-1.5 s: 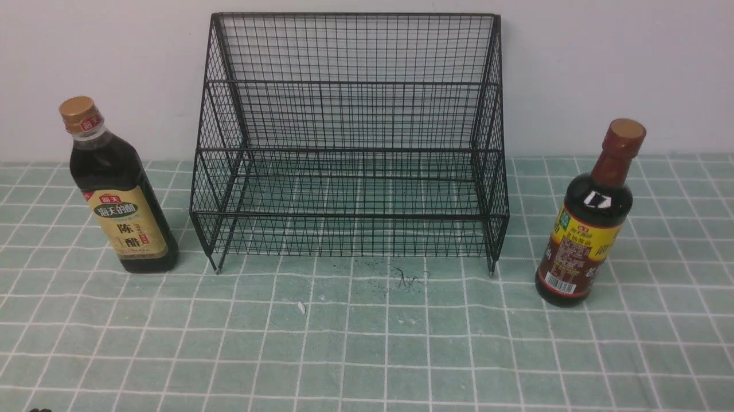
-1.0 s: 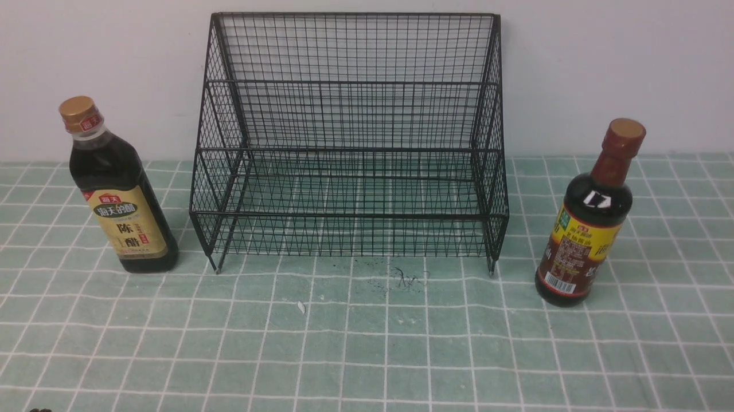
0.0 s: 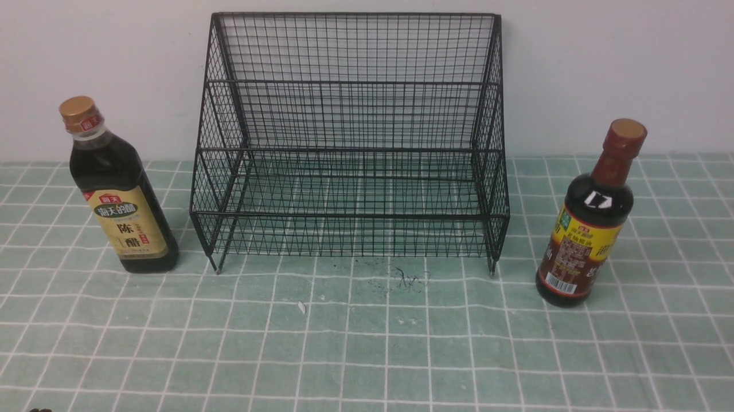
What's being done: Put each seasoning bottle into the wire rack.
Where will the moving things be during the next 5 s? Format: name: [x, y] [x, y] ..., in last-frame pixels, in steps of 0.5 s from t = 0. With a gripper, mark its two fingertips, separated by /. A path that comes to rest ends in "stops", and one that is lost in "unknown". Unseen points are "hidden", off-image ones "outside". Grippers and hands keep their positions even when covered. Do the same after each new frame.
soy sauce bottle with yellow-brown label: [587, 222] [587, 222] [587, 222] [587, 222] [587, 222] [608, 202] [573, 100] [482, 59] [461, 86] [442, 129] [430, 130]
robot's right gripper: outside outside outside [595, 102]/[648, 98] [593, 153]/[629, 146] [630, 124]/[656, 112] outside outside [452, 5]/outside [439, 60]/[459, 50] outside

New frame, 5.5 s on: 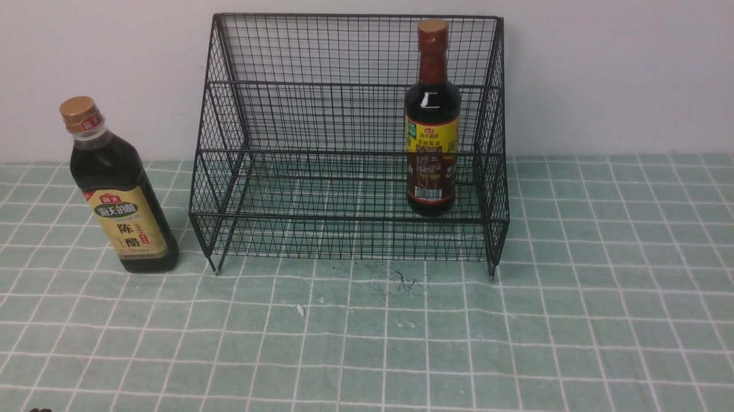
robot's left gripper: [38, 410]/[38, 410] [38, 410]/[38, 410] [38, 410]/[38, 410] [38, 410]/[38, 410] [38, 410]/[38, 410] [38, 410]/[38, 410] [33, 405]/[33, 405] outside outside outside outside/[51, 38]

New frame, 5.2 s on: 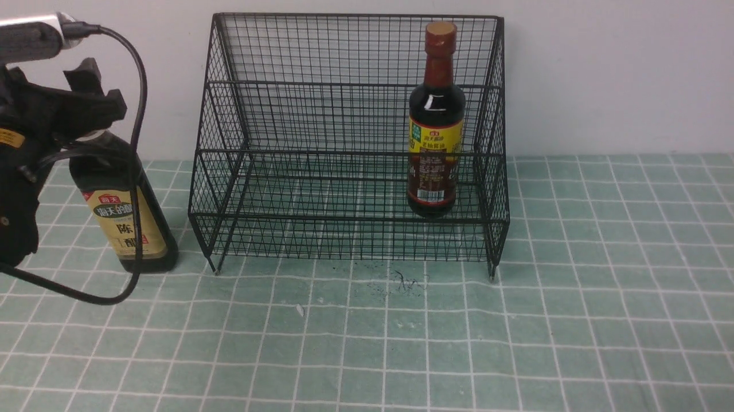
vinegar bottle with beige label: [119, 192] [117, 193] [86, 145] [131, 119] [207, 127] [237, 139] [245, 150] [253, 160] stops
robot's left gripper: [3, 62]/[67, 51] [53, 105]/[89, 99] [34, 72]/[71, 70] outside outside [209, 59]/[239, 59] [185, 35]/[239, 35] outside [157, 121]/[157, 121] [26, 255]/[26, 255] outside

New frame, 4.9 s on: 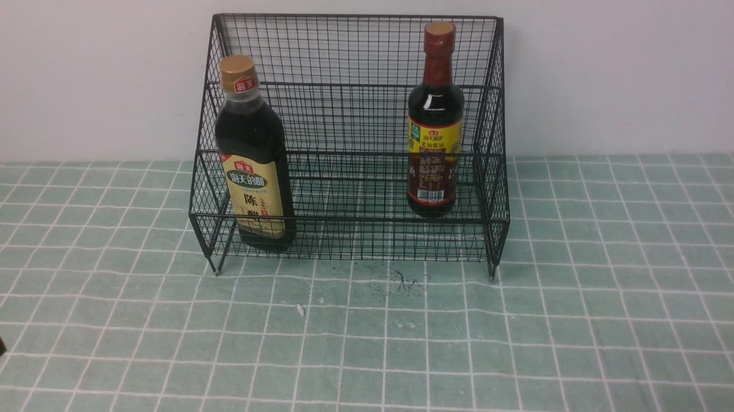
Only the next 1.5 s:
robot's left gripper: outside outside [41, 411]/[41, 411] [41, 411]/[41, 411]

